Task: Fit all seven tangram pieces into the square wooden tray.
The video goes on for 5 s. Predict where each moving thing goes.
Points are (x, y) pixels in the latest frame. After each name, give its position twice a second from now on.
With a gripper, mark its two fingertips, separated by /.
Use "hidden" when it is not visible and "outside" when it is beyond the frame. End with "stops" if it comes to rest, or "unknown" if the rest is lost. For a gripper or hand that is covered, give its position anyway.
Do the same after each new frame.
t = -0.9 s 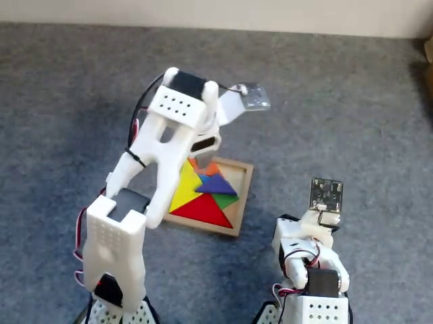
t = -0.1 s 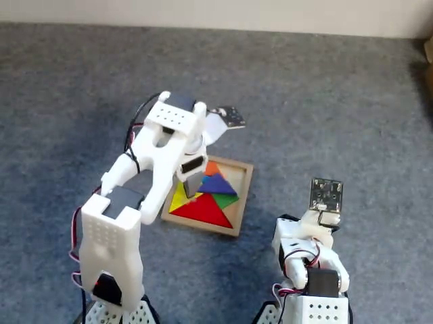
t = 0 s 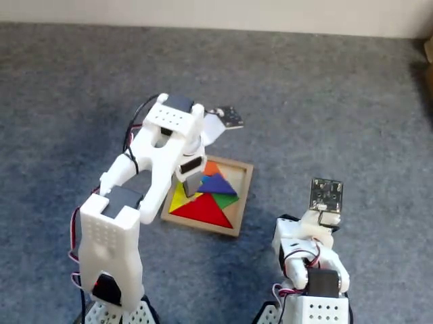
purple triangle tangram piece: (217, 186) (218, 186) (223, 187) (227, 188) (227, 188) (227, 188) (229, 184) (231, 180) (231, 180) stops
left gripper: (190, 197)/(187, 194) (197, 186)/(194, 184) (209, 184)/(206, 181) (219, 188)/(216, 185) (221, 195)/(218, 192) (229, 188)/(226, 185) (232, 174)/(228, 172) (235, 161)/(231, 159) (229, 184)/(225, 181) (230, 189)/(227, 187) (228, 179)/(225, 176)

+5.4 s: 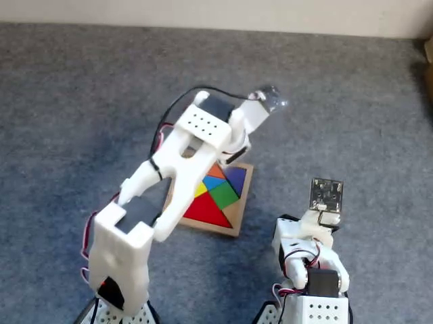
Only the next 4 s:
left gripper: (225, 168)/(222, 165) (201, 173)/(197, 170) (177, 177)/(172, 174) (156, 187)/(151, 185) (138, 202)/(133, 200) (120, 216)/(115, 215) (121, 225)/(116, 224) stops

